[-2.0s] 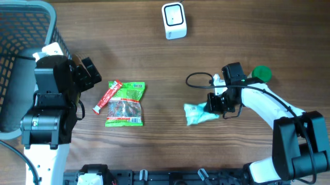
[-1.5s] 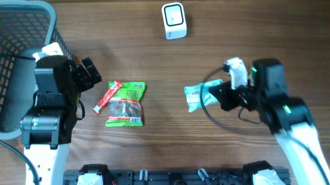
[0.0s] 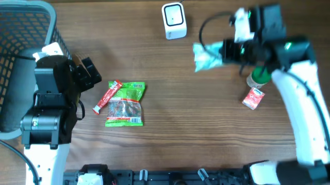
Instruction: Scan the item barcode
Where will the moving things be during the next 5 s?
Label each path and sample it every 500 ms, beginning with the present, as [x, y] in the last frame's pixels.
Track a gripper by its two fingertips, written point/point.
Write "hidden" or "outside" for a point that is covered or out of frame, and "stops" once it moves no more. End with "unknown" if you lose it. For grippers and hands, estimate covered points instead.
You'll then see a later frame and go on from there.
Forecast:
teal wipes packet: [211, 55] [185, 4] [178, 3] [171, 13] [174, 12] [181, 8] [197, 14] [214, 73] [221, 94] [222, 94] [227, 96]
robot's right gripper: [220, 51]/[222, 51] [197, 4]/[198, 3] outside [167, 10]/[167, 9] [174, 7]/[174, 6] [175, 4]/[175, 3] outside [219, 70]/[221, 70] [217, 83]/[236, 81] [210, 80]/[210, 80] [214, 98]/[214, 98]

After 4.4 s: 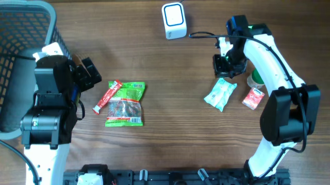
teal wipes packet: [221, 94] [226, 95] [236, 94] [244, 92] stops
small pink pack: [253, 98] [253, 98] [258, 98] [264, 96] hidden [266, 96] stops
robot's right gripper: [215, 77]/[215, 77] [208, 97]/[208, 97] [226, 96]/[226, 96] [236, 96]/[236, 96] [193, 79]/[207, 79] [133, 76]/[153, 73] [105, 84]/[119, 82] [109, 88]/[119, 89] [113, 89]/[123, 90] [113, 88]/[121, 89] [118, 89]/[118, 89]

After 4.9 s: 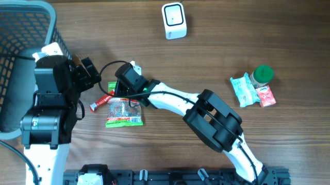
red stick sachet: [106, 98] [125, 94] [153, 93] [183, 94] [183, 94] [180, 95] [192, 94] [196, 93] stops
robot's right gripper: [118, 89]/[118, 89] [127, 80]/[127, 80] [179, 79]/[180, 79] [181, 82]/[198, 80] [184, 101]/[188, 102] [178, 105]/[181, 106] [193, 105]/[196, 105] [194, 95]/[208, 94] [193, 95]/[203, 96] [196, 98]/[204, 100] [194, 101]/[201, 104]

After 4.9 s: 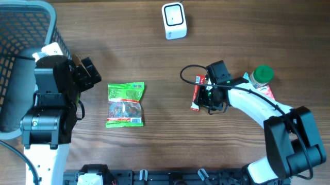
red stick sachet: [197, 92] [197, 92] [194, 94] [190, 95] [188, 95] [187, 94] [189, 91] [192, 88] [194, 42] [179, 15] [176, 10]
robot's right gripper: [195, 102]/[201, 104] [194, 101]/[200, 103] [197, 102]/[197, 102] [193, 107]/[194, 107] [193, 106]/[194, 106] [193, 106]/[194, 105] [194, 104]/[194, 104] [197, 101]/[197, 100] [206, 59]/[206, 58] [185, 31]/[186, 31] [185, 19]/[185, 18]

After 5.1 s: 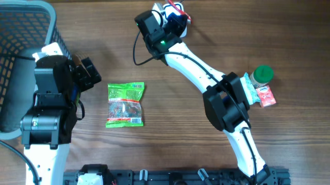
red stick sachet: [179, 9] [182, 13] [184, 21] [193, 42] [205, 64] [210, 82] [213, 87] [214, 87] [230, 90] stops
robot's right gripper: [184, 16]/[184, 15] [189, 20]/[189, 20] [188, 28]/[188, 28] [195, 19]/[196, 19] [204, 67]/[205, 67] [210, 100]/[220, 98] [204, 82]/[209, 82] [207, 89]/[207, 89] [228, 99]/[228, 99] [178, 82]/[187, 82] [167, 91]/[181, 88]

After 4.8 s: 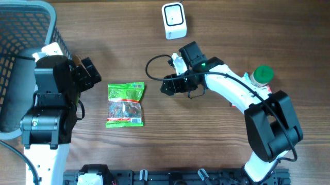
green snack bag: [125, 105] [125, 105] [131, 105] [140, 106] [148, 107] [148, 107] [149, 106] [159, 101] [162, 101] stops
robot's left gripper: [59, 73]/[89, 61] [58, 64]/[88, 52] [104, 93]/[105, 93] [123, 97]/[123, 97] [166, 97]/[166, 97] [135, 93]/[135, 93] [122, 114]/[122, 114] [139, 113]/[139, 113] [137, 106]/[137, 106] [140, 99]/[140, 99] [142, 101]/[142, 101]
robot's right gripper: [162, 90]/[176, 87] [182, 86]/[196, 85] [187, 84]/[201, 84] [187, 84]/[201, 84] [187, 84]/[201, 84] [187, 84]/[201, 84] [187, 84]/[201, 84] [187, 85]/[201, 85] [183, 88]/[194, 87] [177, 95]/[187, 93] [175, 93]/[186, 92]

